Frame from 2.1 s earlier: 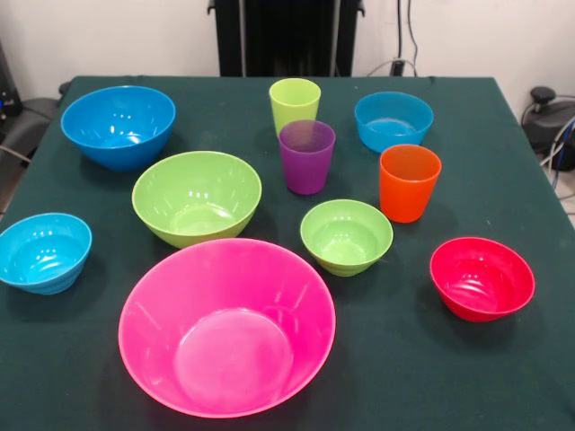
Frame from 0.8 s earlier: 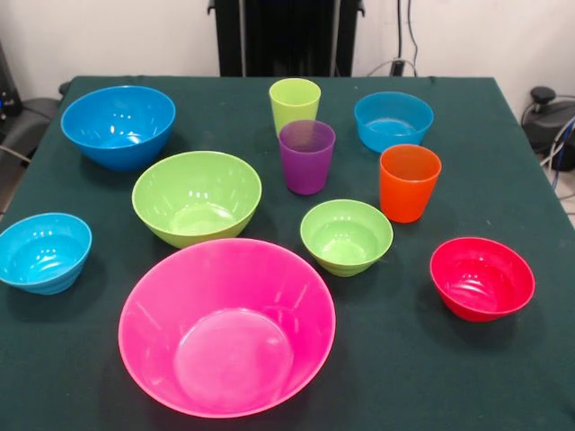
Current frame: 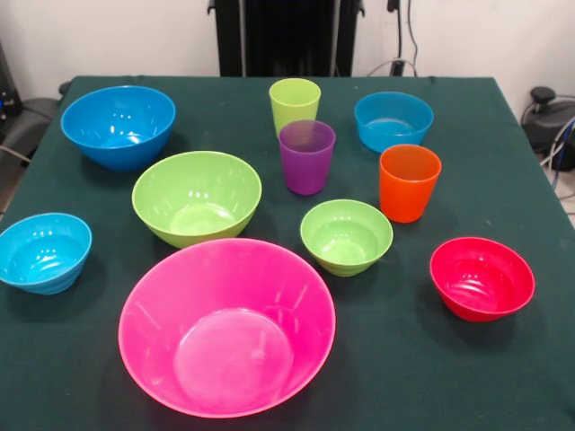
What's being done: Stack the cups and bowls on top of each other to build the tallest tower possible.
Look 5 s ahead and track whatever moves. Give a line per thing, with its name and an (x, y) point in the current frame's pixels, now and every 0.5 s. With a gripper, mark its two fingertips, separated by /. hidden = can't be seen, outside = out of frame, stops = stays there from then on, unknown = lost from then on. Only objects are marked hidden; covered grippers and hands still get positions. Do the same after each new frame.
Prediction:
gripper: (391, 10)/(364, 13) (375, 40)/(349, 43) (379, 51)/(356, 57) (380, 49)/(357, 55) (377, 49)/(355, 55) (375, 48)/(352, 54) (375, 48)/(352, 54) (375, 45)/(353, 52) (379, 44)/(356, 51) (375, 52)/(353, 59) (373, 52)/(351, 60)

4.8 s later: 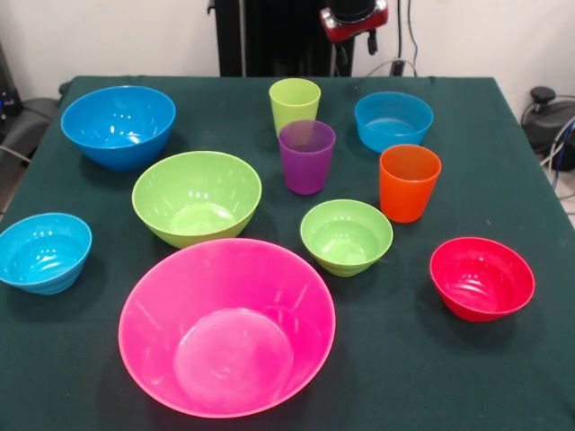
gripper: (373, 53)/(351, 61) (371, 45)/(348, 53) (366, 32)/(343, 41) (365, 38)/(342, 48) (360, 50)/(337, 59) (351, 62)/(329, 72) (347, 69)/(324, 78) (331, 50)/(308, 57) (316, 35)/(291, 41) (321, 42)/(297, 47) (332, 42)/(308, 47)

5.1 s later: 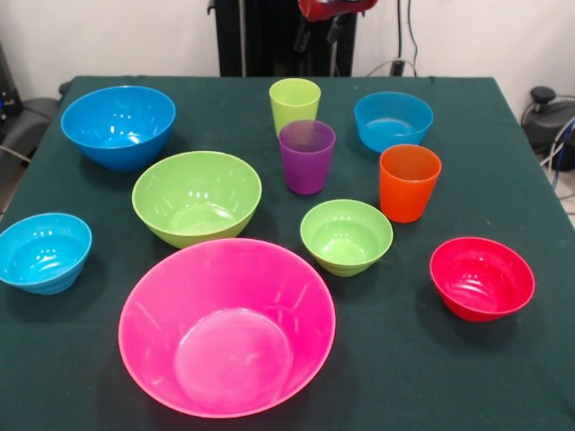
gripper: (332, 42)/(308, 48) (331, 44)/(307, 50) (330, 52)/(306, 58) (331, 57)/(306, 63) (333, 49)/(308, 55) (342, 21)/(313, 26) (346, 11)/(316, 15) (347, 5)/(317, 8) (355, 22)/(326, 26) (380, 51)/(350, 56) (388, 71)/(359, 77)

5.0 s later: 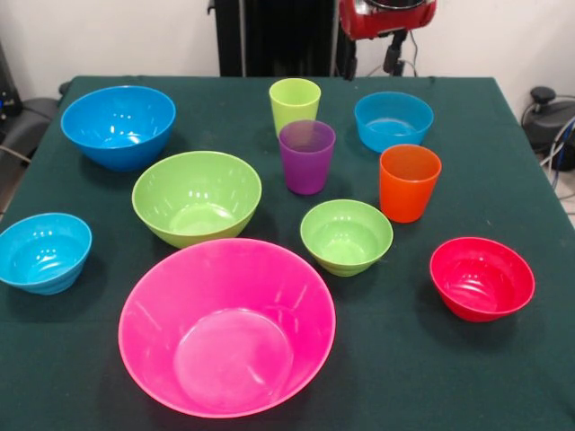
gripper: (388, 71)/(359, 77) (371, 79)/(342, 85) (354, 86)/(325, 92) (355, 78)/(325, 83) (353, 56)/(323, 61) (353, 51)/(323, 56) (349, 50)/(319, 55) (339, 47)/(309, 52) (345, 62)/(316, 68) (370, 72)/(343, 79) (371, 75)/(344, 82)

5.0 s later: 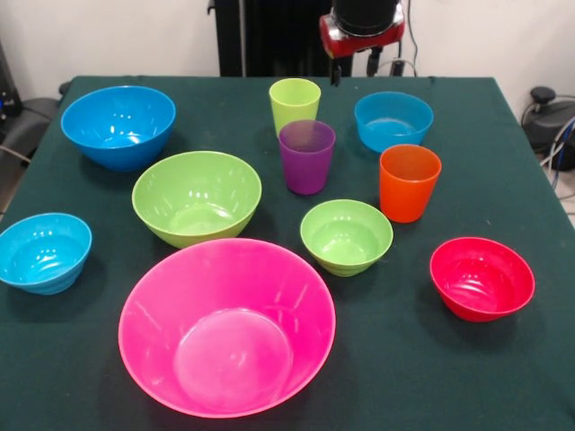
gripper: (371, 75)/(344, 82) (366, 70)/(339, 77) (363, 63)/(336, 70) (361, 70)/(334, 77) (361, 87)/(333, 94) (358, 94)/(331, 101) (354, 70)/(326, 77) (353, 55)/(323, 62) (351, 55)/(322, 62) (352, 60)/(323, 66) (350, 66)/(322, 73)

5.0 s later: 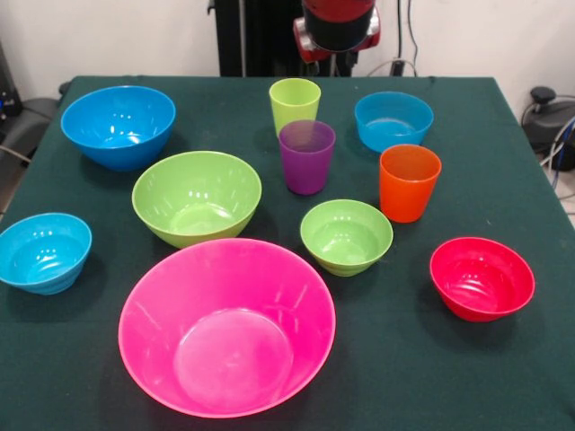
gripper: (350, 66)/(322, 73) (349, 74)/(321, 81) (345, 85)/(316, 91) (342, 89)/(312, 95) (340, 86)/(310, 92) (337, 77)/(306, 83) (334, 67)/(304, 73) (335, 63)/(305, 69) (337, 67)/(308, 73) stops

